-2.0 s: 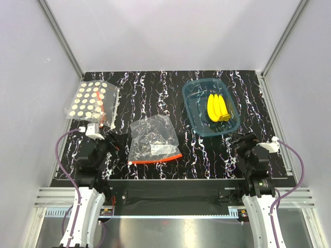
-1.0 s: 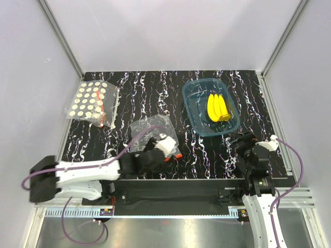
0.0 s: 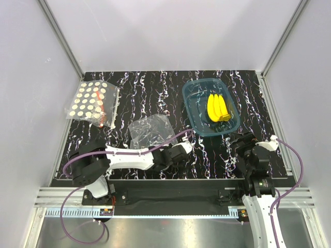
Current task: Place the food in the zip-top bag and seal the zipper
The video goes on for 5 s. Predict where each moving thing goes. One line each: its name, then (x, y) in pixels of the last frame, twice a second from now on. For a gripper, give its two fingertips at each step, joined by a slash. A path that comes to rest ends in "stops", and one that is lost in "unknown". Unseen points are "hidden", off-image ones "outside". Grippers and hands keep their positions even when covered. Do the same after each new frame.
clear zip-top bag with orange zipper: (153, 140) (155, 138) (161, 134) (161, 132) (161, 132) (161, 132) (164, 129) (166, 128) stops
robot's left gripper: (166, 156)/(166, 156) (172, 147)/(172, 147) (176, 135)/(176, 135) (175, 129)/(175, 129) (175, 127)/(175, 127) (174, 125)/(174, 125) (155, 117)/(172, 124) (166, 125)/(178, 133) (169, 129)/(176, 135) (173, 134)/(173, 134) (160, 122)/(160, 122)
robot's right gripper: (232, 133)/(242, 143) (219, 134)/(229, 139) (209, 132)/(215, 134) (186, 136)/(192, 137) (174, 132)/(179, 132) (175, 132)/(175, 132) (177, 129)/(177, 129) (178, 129)/(178, 129) (178, 129)/(178, 129) (178, 129)/(178, 129) (183, 131)/(183, 131)

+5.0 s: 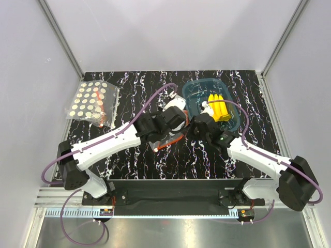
clear zip-top bag with orange zipper: (167, 128) (167, 129) (166, 129) (165, 128) (164, 127) (167, 125) (168, 125) (169, 125) (168, 124) (168, 123) (168, 121)
bunch of yellow bananas: (218, 108) (218, 108) (218, 108) (218, 108) (218, 108) (218, 108) (218, 108) (218, 108) (215, 104) (211, 105) (205, 122)
robot's left gripper: (162, 122)/(162, 122) (152, 122)/(152, 122) (159, 129)/(159, 129) (161, 128)/(161, 128) (161, 128)/(161, 128) (165, 124)/(165, 124) (166, 124)/(166, 124) (166, 125)/(166, 125) (166, 124)/(166, 124) (164, 123)/(164, 123) (166, 114)/(166, 114)
robot's right gripper: (182, 131)/(182, 131) (182, 136)/(183, 136) (187, 138)/(195, 140) (191, 140)/(202, 143) (202, 140)/(214, 143) (220, 122)/(234, 128) (219, 110)/(233, 120) (222, 107)/(231, 120) (225, 113)/(226, 115) (225, 103)/(227, 104) (223, 123)/(225, 124)

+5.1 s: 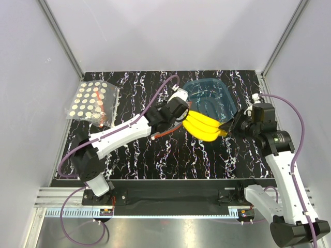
clear zip-top bag with orange zipper: (169, 120) (171, 119) (173, 125) (174, 129) (177, 133) (180, 137) (182, 139) (180, 139) (178, 137) (179, 132) (183, 132)
bunch of yellow bananas: (204, 127) (196, 132) (192, 130) (185, 130) (178, 131) (176, 136) (177, 143) (175, 142) (174, 141) (178, 138) (184, 140)
robot's left gripper: (167, 115)/(167, 115) (170, 118)/(170, 118) (178, 127)/(178, 127) (185, 128)/(185, 128) (191, 130)/(191, 130) (188, 127)/(188, 127) (179, 127)/(179, 127) (174, 126)/(174, 126) (175, 125)/(175, 125) (174, 126)/(188, 136) (158, 146)/(169, 158)
robot's right gripper: (221, 128)/(223, 129) (210, 131)/(212, 132) (206, 126)/(209, 127) (192, 127)/(194, 128) (190, 129)/(192, 130) (191, 126)/(199, 130) (196, 131)/(205, 133) (201, 137)/(210, 140) (200, 139)/(201, 139) (192, 125)/(192, 125) (193, 124)/(193, 124)

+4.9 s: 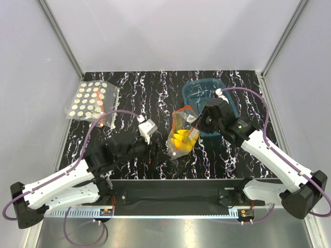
clear zip-top bag with orange zipper: (183, 132) (183, 132) (183, 131) (179, 128) (177, 134) (178, 140) (177, 142) (176, 142) (176, 142) (174, 142) (173, 141)
bunch of yellow bananas: (184, 140) (184, 140) (183, 140) (180, 139) (177, 144) (176, 144) (177, 145) (176, 145) (176, 145) (174, 145) (172, 144)
robot's left gripper: (159, 144)/(171, 156) (168, 151)/(176, 166) (174, 149)/(177, 153) (167, 139)/(167, 139) (165, 141)/(165, 141) (164, 144)/(164, 144) (164, 141)/(164, 141) (164, 141)/(164, 141) (163, 140)/(163, 140) (162, 139)/(162, 139) (159, 136)/(159, 136)
robot's right gripper: (193, 124)/(193, 124) (193, 123)/(193, 123) (193, 123)/(193, 123) (194, 126)/(194, 126) (188, 126)/(193, 125) (166, 128)/(170, 121) (159, 137)/(161, 129) (157, 137)/(158, 131) (156, 136)/(157, 135) (156, 137)/(157, 134) (156, 134)/(156, 133)

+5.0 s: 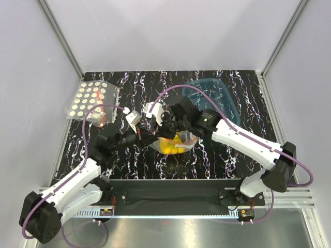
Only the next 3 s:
clear zip-top bag with orange zipper: (173, 141) (161, 136) (152, 134) (152, 132) (161, 131) (169, 149) (169, 150)
bunch of yellow bananas: (172, 144) (159, 140) (152, 138) (152, 136) (165, 133) (166, 142) (166, 142)
robot's left gripper: (159, 136)/(159, 136) (146, 127)/(146, 127) (130, 119)/(130, 119) (128, 118)/(128, 118) (129, 103)/(139, 105) (122, 108)/(136, 111) (123, 127)/(136, 132)
robot's right gripper: (156, 134)/(156, 133) (161, 132)/(161, 131) (172, 132)/(173, 131) (181, 133)/(181, 133) (187, 120)/(194, 115) (194, 120)/(209, 115) (208, 128)/(224, 128)

